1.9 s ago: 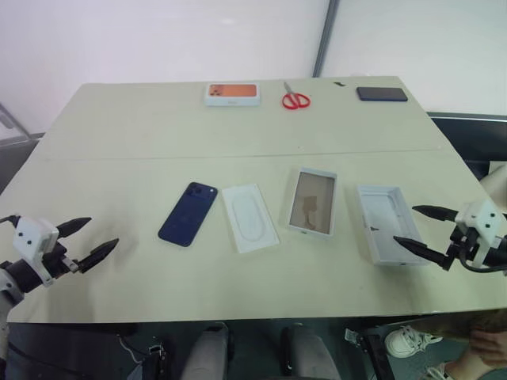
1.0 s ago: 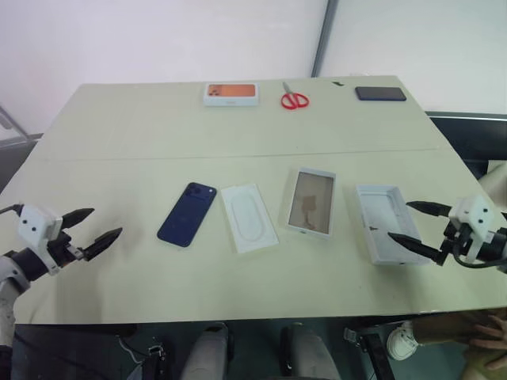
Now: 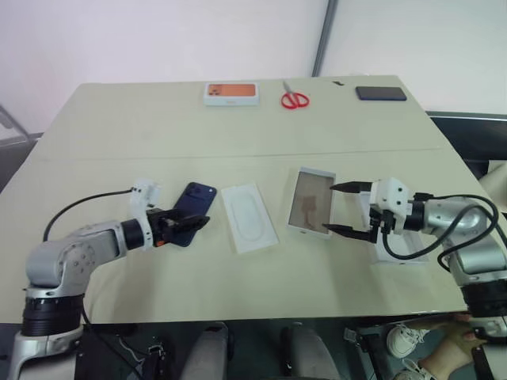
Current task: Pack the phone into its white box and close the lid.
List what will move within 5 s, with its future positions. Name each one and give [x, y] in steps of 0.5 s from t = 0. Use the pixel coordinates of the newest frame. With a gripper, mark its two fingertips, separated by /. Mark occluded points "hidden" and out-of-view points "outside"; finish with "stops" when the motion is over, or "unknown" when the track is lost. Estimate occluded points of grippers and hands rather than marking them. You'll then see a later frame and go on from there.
white insert tray: [250, 218] [250, 218] [252, 218] [254, 218] [254, 218] [254, 218] [254, 218] [255, 218] [259, 213] [252, 210] [248, 202]
left gripper: [193, 214]/[211, 218] [210, 221]/[226, 220] [226, 224]/[239, 220] [234, 221]/[246, 214] [234, 220]/[245, 214] [238, 218]/[249, 211] [238, 222]/[250, 216] [239, 228]/[247, 223] [244, 222]/[247, 220] [236, 217]/[238, 216] [232, 209]/[234, 208]
right gripper: [330, 188]/[322, 225] [328, 185]/[319, 222] [326, 184]/[318, 220] [325, 183]/[315, 219] [323, 182]/[314, 218] [322, 182]/[311, 218] [322, 181]/[311, 217] [322, 180]/[311, 215] [322, 179]/[311, 215] [305, 205]/[297, 238] [300, 223]/[294, 240]

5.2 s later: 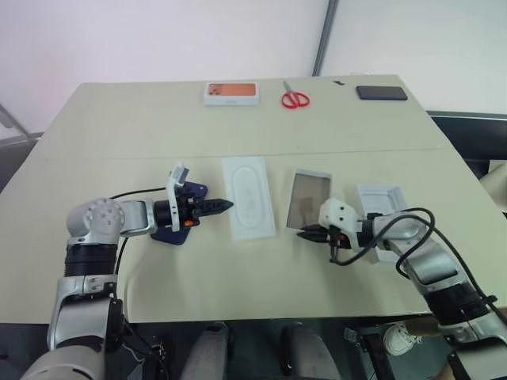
white insert tray: [248, 198] [255, 189] [269, 198] [282, 207] [280, 216] [282, 217] [282, 217] [282, 217] [282, 217] [279, 218] [275, 221]
white box base with brown interior: [309, 203] [284, 215] [283, 218] [283, 218] [283, 218] [283, 218] [283, 218] [283, 218] [283, 218] [279, 219] [275, 222]
left gripper: [231, 205]/[234, 203] [237, 196]/[240, 195] [250, 205]/[253, 203] [265, 213]/[268, 212] [264, 212]/[271, 209] [244, 201]/[255, 204] [221, 195]/[236, 212] [223, 197]/[238, 216] [222, 195]/[235, 210] [239, 205]/[244, 210] [252, 217]/[253, 218]
right gripper: [300, 229]/[296, 234] [283, 242]/[279, 252] [295, 231]/[290, 263] [324, 204]/[318, 233] [317, 198]/[309, 226] [294, 195]/[288, 212] [272, 208]/[271, 210] [274, 213]/[273, 215] [296, 197]/[295, 199] [302, 203]/[300, 205] [296, 210]/[295, 212]

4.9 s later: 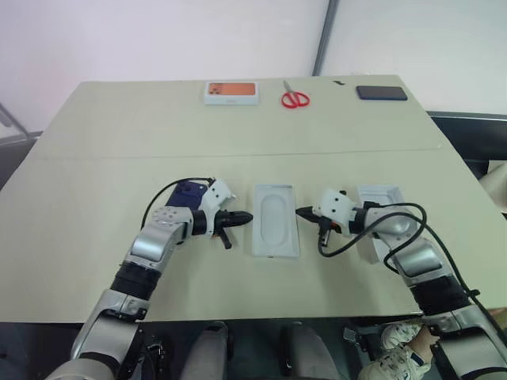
dark blue phone: [180, 213] [180, 213] [180, 213] [179, 213] [175, 214] [180, 217] [184, 220] [186, 219] [191, 217] [189, 215] [187, 215]
left gripper: [252, 216]/[253, 218] [250, 219]/[252, 221] [235, 209]/[237, 211] [180, 192]/[194, 201] [162, 207]/[172, 204] [167, 213]/[182, 210] [169, 217]/[186, 213] [171, 216]/[187, 212] [174, 213]/[189, 208] [190, 216]/[205, 210] [185, 215]/[199, 207]
right gripper: [296, 210]/[295, 211] [295, 213]/[294, 215] [299, 198]/[299, 199] [243, 193]/[241, 196] [211, 205]/[210, 206] [206, 207]/[205, 209] stops

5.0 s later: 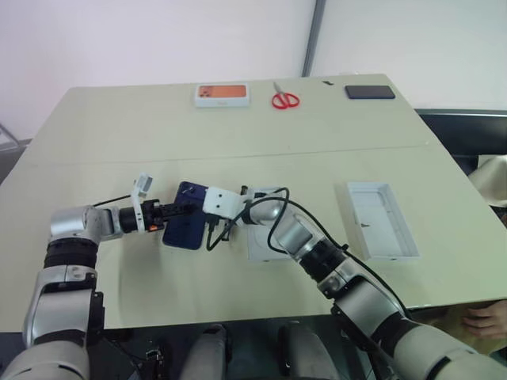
dark blue phone: [187, 215] [189, 214] [188, 212] [180, 200] [195, 197] [204, 201] [208, 202] [212, 194] [219, 193] [237, 199] [245, 204]
white insert tray: [271, 222] [271, 222] [271, 222] [271, 222] [271, 222] [273, 223] [269, 221] [250, 209] stops
white box base with brown interior: [271, 224] [271, 224] [271, 224] [271, 224] [271, 224] [273, 225] [269, 222] [250, 211] stops
left gripper: [185, 215]/[199, 207] [189, 217]/[195, 212] [188, 215]/[194, 211] [181, 201]/[186, 197] [195, 199]/[200, 195] [203, 203]/[208, 199] [208, 204]/[212, 200] [212, 195]/[216, 191] [219, 196]/[224, 192] [237, 203]/[241, 199] [243, 206]/[249, 202]
right gripper: [206, 205]/[205, 207] [206, 205]/[205, 207] [207, 206]/[206, 208] [210, 192]/[208, 204] [264, 233]/[267, 267] [269, 245]/[270, 265] [265, 245]/[265, 259] [242, 228]/[240, 246] [247, 218]/[244, 255] [281, 197]/[274, 231] [286, 194]/[278, 226]

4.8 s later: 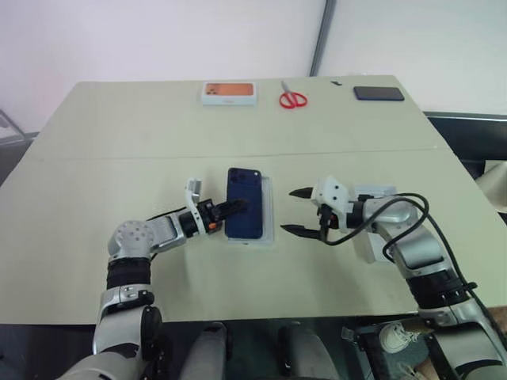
dark blue phone: [244, 203] [246, 205] [247, 207] [249, 208] [252, 209] [257, 211] [263, 213] [283, 219] [296, 222] [307, 225] [307, 225]
white insert tray: [250, 209] [250, 209] [250, 209] [250, 209] [252, 209] [258, 212] [264, 214] [284, 219] [296, 222] [307, 225] [307, 225]
white box base with brown interior: [250, 211] [250, 211] [250, 211] [250, 211] [252, 211] [258, 213] [264, 215] [284, 220] [296, 224] [307, 226] [307, 226]
left gripper: [243, 207]/[248, 203] [242, 205]/[250, 200] [238, 202]/[251, 196] [231, 198]/[244, 191] [215, 186]/[224, 184] [227, 199]/[233, 199] [240, 212]/[242, 214] [259, 218]/[261, 220] [272, 220]/[273, 222] [283, 222]/[284, 223] [279, 212]/[280, 214]
right gripper: [288, 194]/[280, 226] [283, 193]/[275, 226] [279, 193]/[270, 226] [276, 193]/[267, 225] [276, 192]/[269, 218] [280, 198]/[276, 212] [284, 203]/[282, 206] [303, 210]/[301, 212] [317, 217]/[316, 219] [330, 222]/[328, 225] [332, 215]/[330, 217]

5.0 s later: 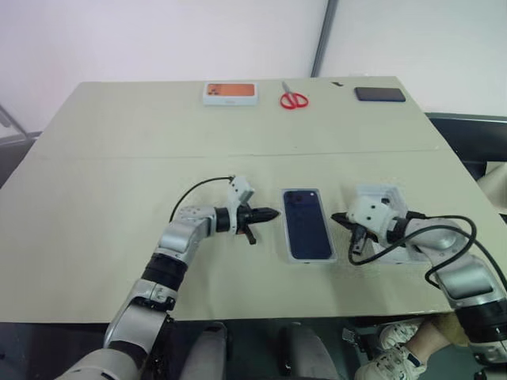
white box lid: [389, 225] [389, 225] [389, 225] [389, 225] [390, 226] [389, 225] [386, 224] [364, 216] [319, 200] [278, 193] [265, 215]
left gripper: [279, 212]/[280, 214] [242, 192]/[245, 195] [221, 188]/[233, 214] [215, 202]/[224, 236] [219, 207]/[226, 244] [221, 209]/[229, 247] [224, 210]/[233, 247] [224, 206]/[235, 241] [221, 196]/[235, 227] [220, 187]/[237, 215] [232, 192]/[243, 210]
right gripper: [332, 215]/[330, 217] [349, 218]/[347, 220] [354, 186]/[331, 211] [376, 218]/[352, 239] [373, 222]/[346, 236] [369, 226]/[345, 233] [363, 229]/[351, 233] [345, 224]/[340, 226] [308, 209]/[304, 208] [274, 202]/[270, 198] [259, 222]/[256, 219]

